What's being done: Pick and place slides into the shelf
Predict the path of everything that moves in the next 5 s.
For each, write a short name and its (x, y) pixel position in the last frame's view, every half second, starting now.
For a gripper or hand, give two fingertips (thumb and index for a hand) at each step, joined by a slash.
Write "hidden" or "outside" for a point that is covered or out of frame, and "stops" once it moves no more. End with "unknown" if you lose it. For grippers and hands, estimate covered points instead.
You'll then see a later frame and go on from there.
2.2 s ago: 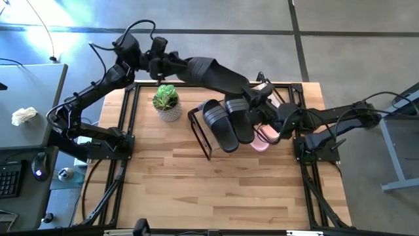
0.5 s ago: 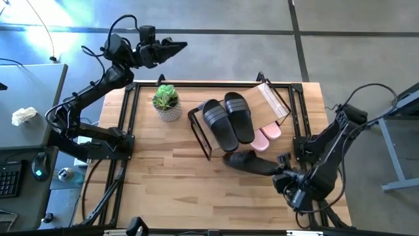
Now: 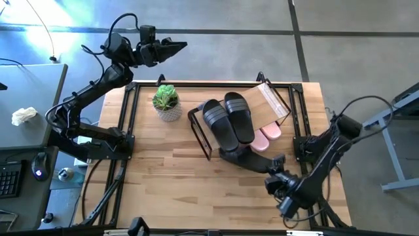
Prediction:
black slide sandal: (247, 159) (242, 155) (240, 153) (238, 152) (238, 151) (238, 151) (238, 151) (238, 151) (238, 151) (237, 148) (234, 142)
robot's left gripper: (187, 43)/(181, 47) (187, 44)/(181, 47) (187, 47)/(181, 51) (188, 51)/(181, 54) (188, 51)/(181, 55) (188, 51)/(181, 55) (188, 54)/(180, 58) (187, 60)/(180, 64) (188, 65)/(180, 68) (189, 71)/(182, 74) (186, 89)/(186, 92)
robot's right gripper: (268, 168)/(268, 167) (260, 168)/(260, 167) (252, 168)/(253, 166) (249, 170)/(250, 166) (248, 173)/(250, 167) (251, 177)/(253, 171) (264, 186)/(265, 185) (247, 204)/(247, 204) (246, 180)/(246, 180) (240, 168)/(240, 168) (239, 164)/(239, 164)

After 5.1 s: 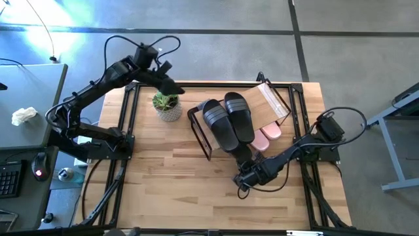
black slide sandal: (212, 110) (212, 110) (212, 110) (212, 110) (212, 110) (212, 110) (212, 110) (213, 108) (214, 107) (211, 104) (205, 96)
hand on the left: outside outside outside outside (152, 225)/(160, 211) (157, 222)/(165, 209) (161, 220)/(171, 207) (163, 219)/(172, 207) (163, 218)/(171, 208) (152, 216)/(158, 205) outside
robot's left gripper: (183, 90)/(186, 92) (186, 88)/(192, 90) (192, 84)/(197, 89) (190, 91)/(190, 100) (196, 97)/(193, 107) (199, 101)/(194, 111) (203, 97)/(200, 106) (202, 93)/(200, 103) (201, 100)/(201, 102) (196, 95)/(196, 95) (189, 90)/(189, 90)
robot's right gripper: (239, 166)/(239, 166) (238, 180)/(238, 180) (237, 188)/(237, 188) (237, 189)/(237, 189) (236, 187)/(236, 187) stops

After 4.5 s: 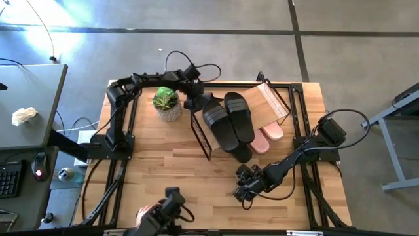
black slide sandal: (211, 104) (205, 96) (205, 96) (205, 96) (204, 96) (206, 96) (206, 96) (207, 96) (210, 96) (212, 95) (213, 95)
hand on the left: (152, 216)/(158, 205) outside outside outside outside (157, 213)/(163, 200) (158, 212)/(164, 199) (159, 211)/(165, 198) (160, 210)/(166, 197) (161, 210)/(166, 197) (161, 211)/(168, 201)
robot's left gripper: (196, 95)/(196, 95) (189, 90)/(189, 90) (191, 91)/(191, 91) (190, 91)/(190, 91) (190, 91)/(189, 97) (196, 90)/(192, 98) (195, 91)/(192, 98) (197, 87)/(195, 95) (198, 87)/(196, 94) stops

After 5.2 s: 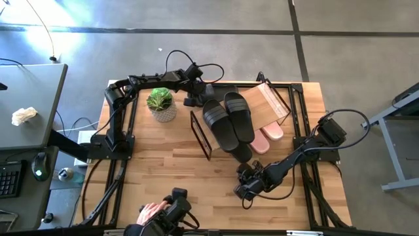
hand on the left: (162, 212)/(168, 202) (158, 215)/(165, 204) (156, 216)/(162, 206) outside outside (172, 228)/(157, 222) (175, 223)/(160, 219) (183, 221)/(168, 217) (186, 219)/(170, 216) (187, 216)/(172, 214) (187, 215)/(172, 213)
robot's left gripper: (200, 90)/(199, 92) (200, 90)/(200, 90) (197, 91)/(197, 91) (194, 85)/(194, 86) (196, 85)/(196, 85) (198, 85)/(199, 84) (196, 90)/(200, 89) (203, 94)/(207, 91) stops
robot's right gripper: (238, 178)/(238, 178) (238, 177)/(238, 177) (238, 177)/(238, 177) (228, 173)/(228, 173) (253, 77)/(253, 77) (259, 43)/(259, 43) (244, 53)/(244, 53) stops

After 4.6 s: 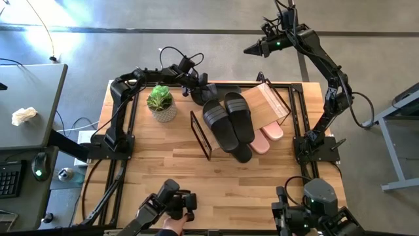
black slide sandal: (216, 94) (217, 93) (217, 92) (217, 76) (215, 63) (212, 59) (209, 55) stops
hand on the left: (188, 216)/(172, 214) (187, 215)/(172, 213) (185, 214)/(171, 212) (179, 210)/(165, 209) (172, 209)/(158, 207) (155, 216)/(142, 211) (139, 223)/(127, 215) (132, 227)/(120, 217) stops
hand on the right: outside outside outside outside (306, 234)/(316, 228) (312, 234)/(322, 228) (318, 233)/(328, 227) outside outside outside outside
robot's left gripper: (205, 93)/(209, 90) (208, 89)/(208, 88) (210, 87)/(210, 87) (209, 74)/(210, 74) (206, 57)/(206, 57) (198, 50)/(198, 50) (192, 44)/(192, 44) (192, 46)/(192, 46) stops
robot's right gripper: (243, 53)/(243, 52) (243, 53)/(243, 52) (243, 53)/(243, 52) (243, 53)/(244, 52) (243, 52)/(244, 52) (250, 51)/(249, 48) (250, 51)/(249, 47) (241, 61)/(239, 55) (243, 62)/(239, 57) (239, 64)/(235, 59) (234, 58)/(231, 55)

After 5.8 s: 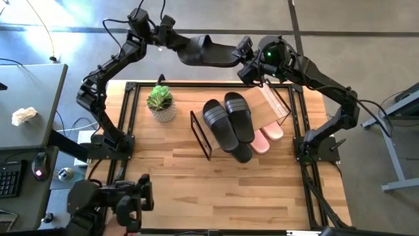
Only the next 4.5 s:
black slide sandal: (209, 52) (209, 50) (213, 52) (217, 55) (219, 60) (213, 93) (225, 152) (251, 183) (246, 186) (237, 177)
hand on the left: (126, 224)/(117, 212) (122, 227)/(114, 217) (125, 227)/(116, 216) (130, 226)/(119, 212) (133, 225)/(120, 209) (131, 224)/(117, 208) (132, 227)/(118, 210) (135, 229)/(121, 213) stops
robot's left gripper: (191, 42)/(189, 40) (188, 32)/(185, 30) (191, 45)/(189, 41) (191, 50)/(189, 46) (186, 41)/(186, 38) (185, 40)/(185, 37) (185, 41)/(184, 39) (188, 45)/(188, 42) stops
robot's right gripper: (235, 56)/(234, 54) (236, 53)/(235, 52) (237, 56)/(236, 55) (245, 55)/(244, 54) (244, 66)/(243, 64) (236, 98)/(236, 97) (252, 167)/(252, 165) (281, 194)/(281, 192) (264, 197)/(264, 195) (255, 193)/(255, 191)

